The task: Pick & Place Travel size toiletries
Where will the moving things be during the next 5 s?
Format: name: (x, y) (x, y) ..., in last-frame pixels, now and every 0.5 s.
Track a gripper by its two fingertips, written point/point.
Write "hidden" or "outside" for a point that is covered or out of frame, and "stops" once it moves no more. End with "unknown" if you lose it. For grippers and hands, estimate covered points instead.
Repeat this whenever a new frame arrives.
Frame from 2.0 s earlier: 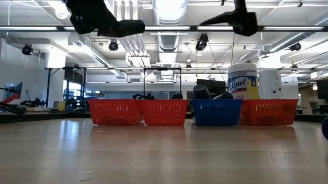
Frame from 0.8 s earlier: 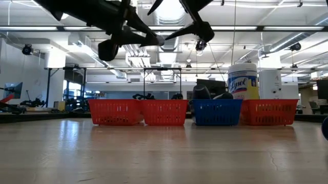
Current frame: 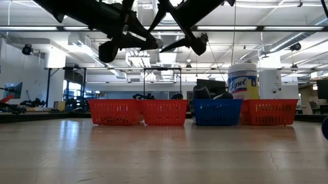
small gray toiletry tube: (153, 43) (154, 44) (159, 53) (163, 71) (166, 88) hidden hidden hidden hidden hidden hidden
robot's left gripper: (152, 45)/(154, 41) (153, 46)/(155, 42) (150, 52)/(155, 42) (132, 66)/(141, 51) (127, 59)/(134, 47) (127, 59)/(133, 47) (128, 59)/(134, 46) (137, 54)/(139, 41) (154, 66)/(156, 63) (172, 90)/(173, 92) (170, 107)/(170, 109)
robot's right gripper: (147, 34)/(160, 51) (148, 41)/(158, 54) (155, 52)/(160, 57) (164, 76)/(169, 80) (159, 88)/(167, 93) (159, 75)/(173, 85) (163, 71)/(179, 81) (199, 56)/(214, 63) (221, 45)/(238, 53) (222, 45)/(238, 52) (223, 46)/(240, 53)

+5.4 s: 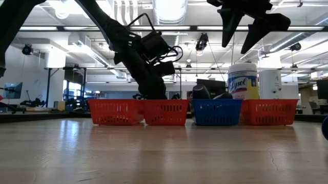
robot's left gripper: (170, 111)/(170, 113) (171, 106)/(171, 107) (168, 83)/(169, 82) (163, 99)/(168, 96) (176, 67)/(179, 58) (177, 59)/(177, 47) (163, 63)/(165, 48) (141, 70)/(139, 55) (138, 72)/(136, 59) (139, 74)/(138, 62) (150, 68)/(147, 59)
robot's right gripper: (225, 47)/(243, 54) (226, 48)/(242, 53) (224, 47)/(240, 53) (222, 46)/(240, 52) (232, 40)/(251, 47) outside outside outside outside outside outside

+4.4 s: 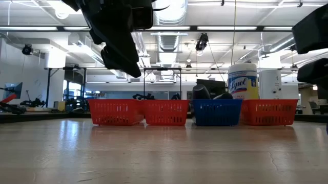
dark blue toiletry tube: (327, 128) hidden (277, 41) (262, 38) (260, 38) (262, 38) (263, 38) (260, 41) (253, 57) (249, 83) (245, 108)
robot's left gripper: (138, 74)/(137, 61) (145, 72)/(144, 60) (186, 22)/(177, 23) (214, 13)/(211, 18) (224, 28)/(220, 36) (232, 19)/(226, 30) (241, 21)/(236, 32) (241, 22)/(238, 28) (222, 51)/(220, 55) (209, 72)/(210, 71) (221, 98)/(241, 89)
robot's right gripper: outside outside (283, 51)/(280, 57) (253, 40)/(252, 45) (252, 38)/(251, 45) (254, 39)/(253, 44) (254, 39)/(253, 44) (254, 37)/(252, 45) (253, 25)/(251, 40) (277, 45)/(279, 57) (324, 49)/outside

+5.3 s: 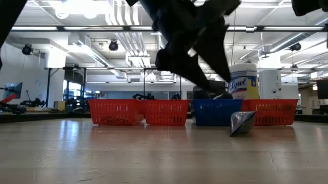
dark blue toiletry tube: (242, 123) (238, 123) (206, 119) (204, 120) (207, 118) (209, 117) (191, 56) (163, 85) hidden hidden hidden
robot's left gripper: (208, 93)/(225, 86) (226, 115)/(250, 106) (188, 129)/(205, 132) (191, 125)/(197, 128) (190, 130)/(195, 134) (200, 124)/(200, 125) (187, 66)/(188, 66) (164, 85)/(165, 84) (158, 98)/(166, 93) (152, 28)/(156, 19) (152, 13)/(152, 2)
robot's right gripper: outside outside outside (311, 22)/(307, 48) (287, 87)/(269, 90) (277, 78)/(263, 84) (253, 31)/(246, 47) (246, 30)/(247, 46) (247, 30)/(248, 46) outside/(270, 22) outside/(203, 17)

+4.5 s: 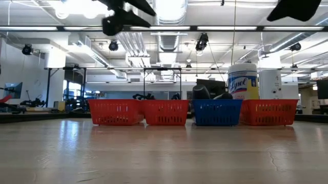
robot's left gripper: (152, 28)/(156, 19) (152, 13)/(152, 2) (116, 28)/(117, 22) (97, 17)/(100, 14) (95, 18)/(98, 14) (78, 35)/(82, 32) (53, 43)/(59, 42) (55, 68)/(61, 66) (54, 70)/(61, 69) stops
robot's right gripper: outside/(270, 22) outside/(203, 17) outside/(220, 7) outside/(256, 9) (266, 3)/(275, 15) (264, 28)/(273, 36) (261, 72)/(271, 75) (257, 78)/(267, 82) (266, 66)/(283, 72) (309, 64)/outside (309, 64)/outside

